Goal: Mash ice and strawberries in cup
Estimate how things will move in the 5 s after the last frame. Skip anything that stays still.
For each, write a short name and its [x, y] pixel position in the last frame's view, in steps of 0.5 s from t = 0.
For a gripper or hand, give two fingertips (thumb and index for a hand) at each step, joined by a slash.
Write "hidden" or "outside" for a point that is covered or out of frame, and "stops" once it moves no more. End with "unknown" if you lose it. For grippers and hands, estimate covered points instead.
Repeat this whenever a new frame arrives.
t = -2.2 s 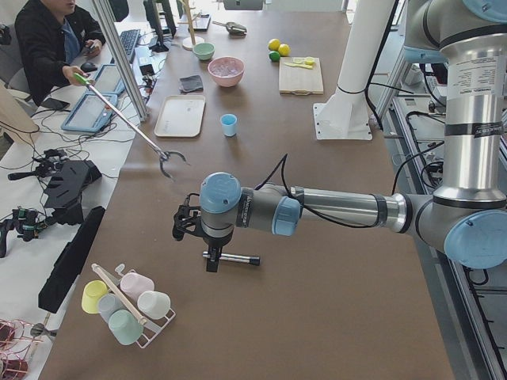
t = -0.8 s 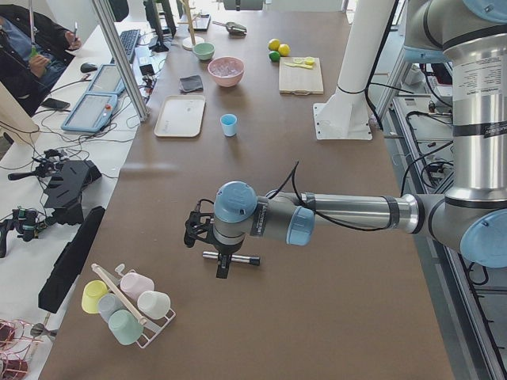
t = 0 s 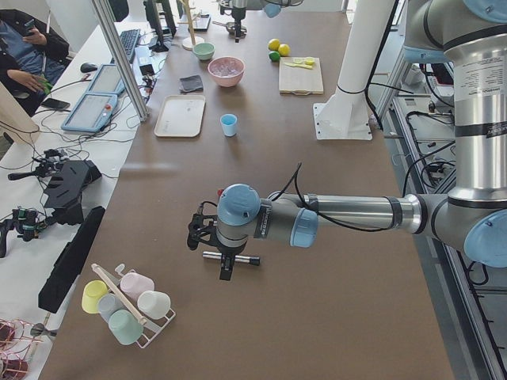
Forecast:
hand on the left: [40, 78]/[44, 87] [19, 38]/[31, 43] [12, 24]/[26, 26] stops
robot's right gripper: [237, 45]/[236, 36] [236, 61]/[237, 51] [233, 66]/[235, 56] [231, 70]/[227, 59] [225, 74]/[216, 63] [223, 75]/[212, 66] [221, 77]/[213, 69] [221, 78]/[215, 73] [220, 77]/[217, 75] [218, 74]/[216, 72] [222, 82]/[221, 79]

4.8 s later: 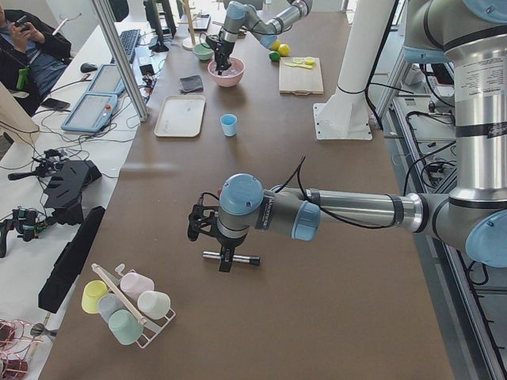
clear ice cube: [219, 73] [226, 89] [232, 105] [230, 110] [228, 114] hidden hidden hidden hidden hidden hidden
robot's right gripper: [219, 77]/[217, 74] [228, 92]/[226, 90] [233, 106]/[231, 104] [230, 112]/[229, 110] [228, 117]/[227, 114] [233, 119]/[230, 113] [235, 107]/[229, 97] [232, 84]/[227, 75] [224, 70]/[219, 60] [221, 69]/[213, 58] [220, 73]/[213, 63]

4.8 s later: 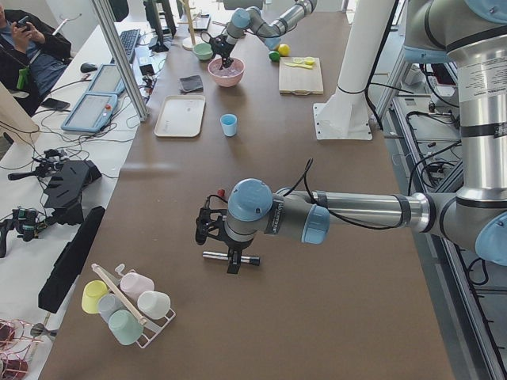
clear ice cube: [220, 71] [220, 71] [219, 72] [218, 72] [219, 73] [221, 75] [229, 89] [240, 107] [238, 110] [234, 111] [231, 112]
robot's right gripper: [221, 71]/[213, 61] [220, 75]/[213, 66] [220, 76]/[214, 68] [219, 75]/[215, 70] [217, 73]/[215, 69] [219, 74]/[217, 71] [231, 96]/[230, 93] [243, 110]/[242, 107] [238, 112]/[237, 109] [232, 115]/[232, 111] [233, 116]/[232, 112]

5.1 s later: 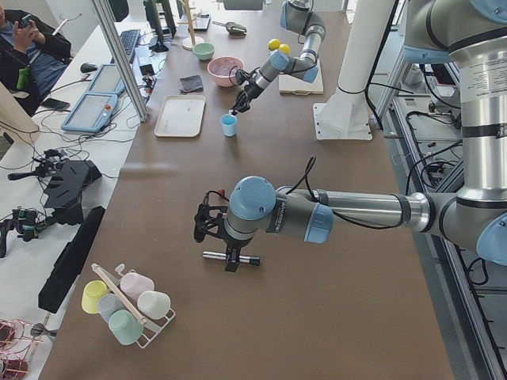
hand on the left: [17, 22]/[30, 27] [18, 22]/[31, 27] [18, 22]/[31, 27] [18, 22]/[31, 28] [18, 22]/[31, 28] [16, 21]/[27, 27] [8, 18]/[16, 27] [2, 16]/[7, 26] stops
robot's left gripper: [228, 263]/[232, 233] [227, 262]/[231, 231] [227, 262]/[231, 232] [227, 262]/[231, 232] [228, 263]/[232, 233] [228, 261]/[232, 231] [229, 260]/[233, 230] [229, 260]/[233, 230] [226, 256]/[231, 225] [224, 251]/[229, 221] [224, 249]/[229, 219]
robot's right gripper: [233, 116]/[232, 113] [234, 119]/[232, 110] [237, 113]/[233, 101] [230, 95]/[224, 84] [229, 81]/[221, 70] [232, 77]/[222, 67] [229, 73]/[219, 64] [229, 71]/[218, 64] [232, 72]/[220, 67] [229, 68]/[218, 63] [220, 62]/[216, 56]

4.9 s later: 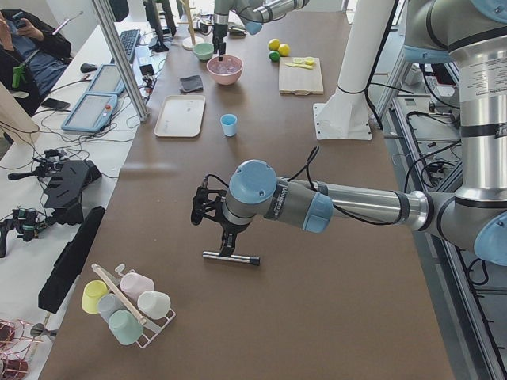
robot's right gripper: [221, 63]/[216, 56] [219, 60]/[221, 54] [221, 70]/[228, 64] [228, 76]/[234, 69] [228, 71]/[233, 65] [226, 71]/[231, 66] [224, 73]/[229, 67] [226, 76]/[230, 71] stops

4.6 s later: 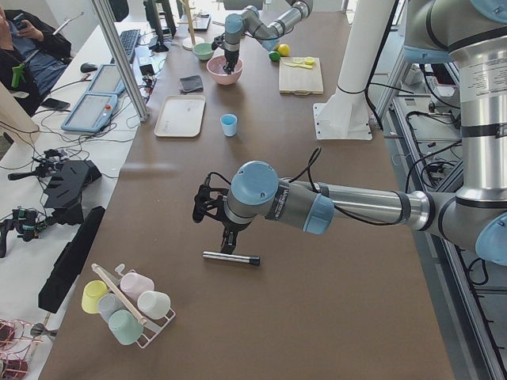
clear ice cube: [227, 72] [224, 70] [222, 68] [221, 77] [223, 98] [225, 108] [226, 116] hidden hidden hidden hidden
hand on the left: [2, 18]/[9, 27] [2, 18]/[9, 27] [2, 18]/[9, 27] [3, 18]/[10, 27] [4, 19]/[11, 28] [7, 21]/[16, 28] [11, 23]/[21, 28] [12, 23]/[22, 28] [14, 23]/[23, 28] [15, 22]/[26, 27] [16, 21]/[28, 27]
robot's left gripper: [224, 246]/[231, 216] [223, 245]/[230, 215] [223, 245]/[230, 215] [224, 244]/[230, 215] [225, 244]/[231, 214] [230, 249]/[235, 219] [231, 252]/[235, 222] [227, 250]/[231, 219] [217, 237]/[219, 209] [199, 206]/[202, 183] [194, 169]/[198, 151]
robot's right gripper: [229, 77]/[232, 74] [229, 75]/[231, 72] [224, 68]/[225, 66] [217, 77]/[219, 75] [220, 100]/[222, 97] [222, 114]/[223, 111] [224, 118]/[226, 112] [216, 103]/[219, 94] [210, 63]/[208, 55] [219, 25]/[215, 18] [238, 0]/outside

